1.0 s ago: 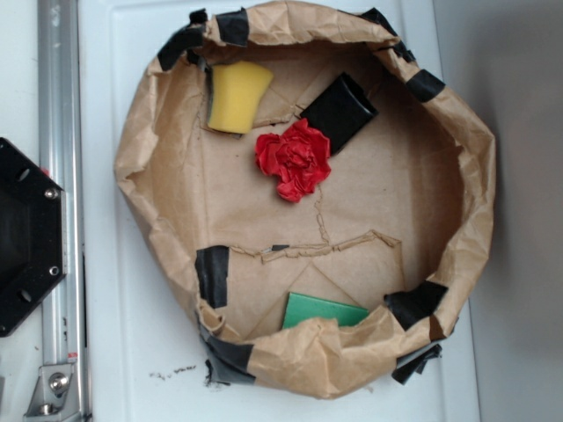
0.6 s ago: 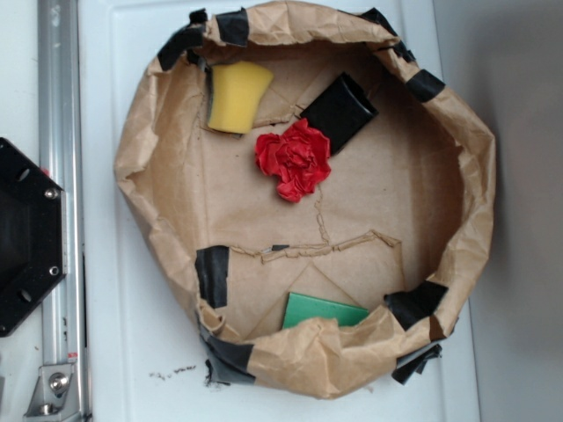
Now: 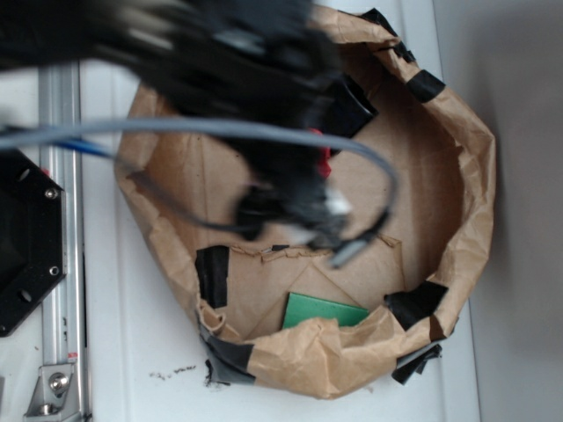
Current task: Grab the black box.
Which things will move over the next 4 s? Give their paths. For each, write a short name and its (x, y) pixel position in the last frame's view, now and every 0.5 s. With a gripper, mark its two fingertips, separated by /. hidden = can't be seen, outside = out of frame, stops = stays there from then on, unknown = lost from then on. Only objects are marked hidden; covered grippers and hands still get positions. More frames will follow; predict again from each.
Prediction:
black box: (338, 114) hidden hidden hidden (347, 118) hidden hidden (340, 159) (325, 178)
robot gripper: (327, 211)/(286, 141) (357, 193)/(317, 103) (359, 178)/(318, 86) (360, 173)/(320, 85) (366, 151)/(327, 81) (384, 141)/(355, 85) (378, 142)/(359, 95) (336, 187)/(325, 134) (340, 219)/(336, 162)

